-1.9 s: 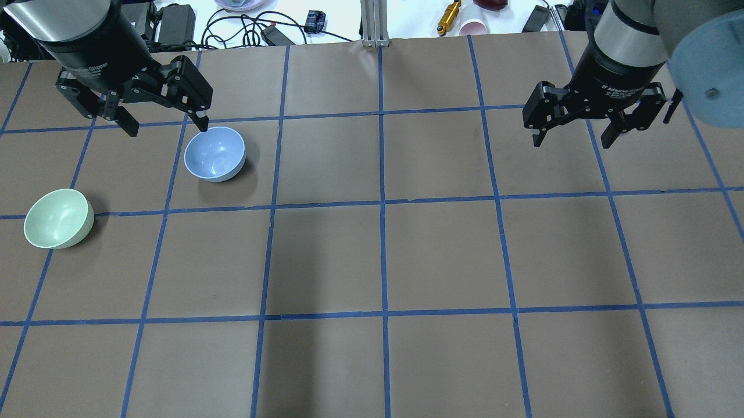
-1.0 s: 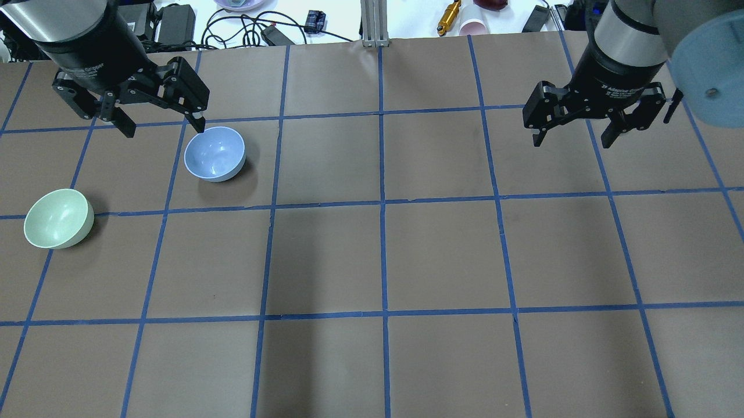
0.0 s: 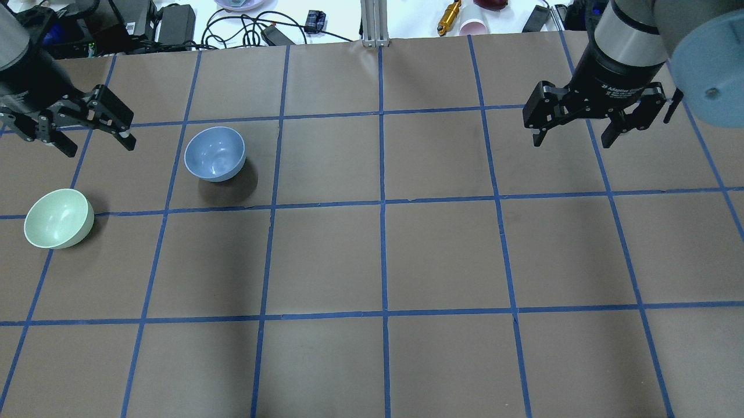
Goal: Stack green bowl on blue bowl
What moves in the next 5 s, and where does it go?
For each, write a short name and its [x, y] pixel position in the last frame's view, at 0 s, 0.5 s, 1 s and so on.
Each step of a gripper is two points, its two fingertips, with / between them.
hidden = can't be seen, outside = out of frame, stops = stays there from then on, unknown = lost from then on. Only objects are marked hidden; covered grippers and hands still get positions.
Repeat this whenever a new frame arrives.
left gripper: [72, 154]/[131, 147] [30, 178]/[81, 171] [0, 198]/[43, 193] [2, 215]/[42, 208] [11, 227]/[47, 218] [26, 231]/[59, 222] [31, 232]/[63, 224] [45, 230]/[63, 227] [49, 232]/[59, 229] [41, 229]/[50, 227] [35, 221]/[43, 219]

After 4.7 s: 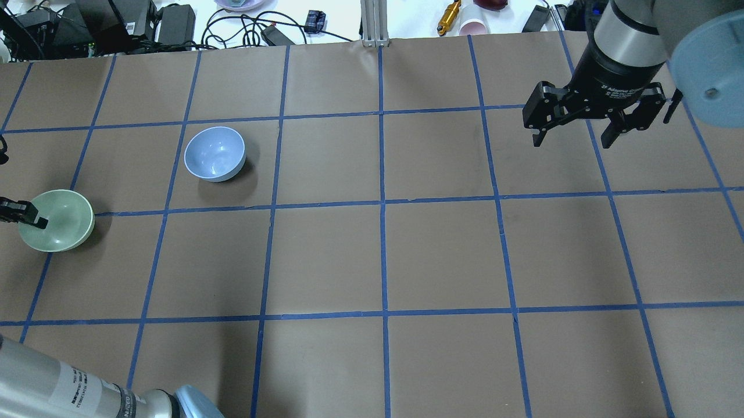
green bowl: [56, 221] [52, 210] [78, 183] [127, 153] [169, 133] [187, 123] [196, 122] [207, 141] [209, 149] stops
left gripper: [37, 228]/[45, 225] [34, 217]/[42, 215] [60, 193]/[69, 190] [107, 167]/[117, 164] [148, 149]/[158, 146] [165, 140]/[176, 138] [174, 139]/[184, 137] [175, 145]/[191, 138] [164, 147]/[195, 131] [157, 138]/[193, 122] [153, 119]/[202, 109]

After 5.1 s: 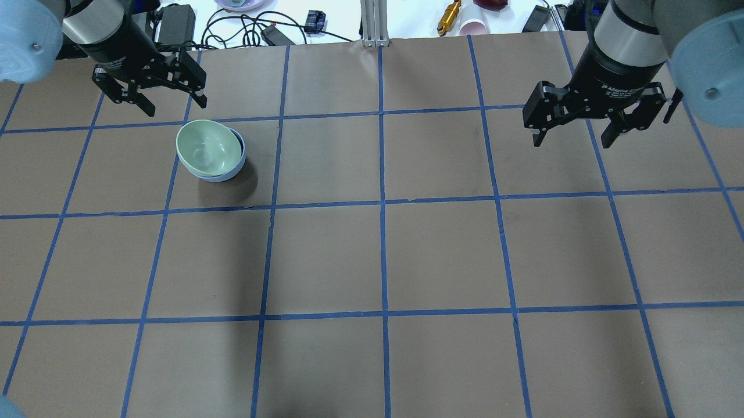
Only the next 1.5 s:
left gripper: [152, 114]/[205, 106] [153, 122]/[216, 115] [155, 131]/[222, 127] [150, 134]/[219, 133]

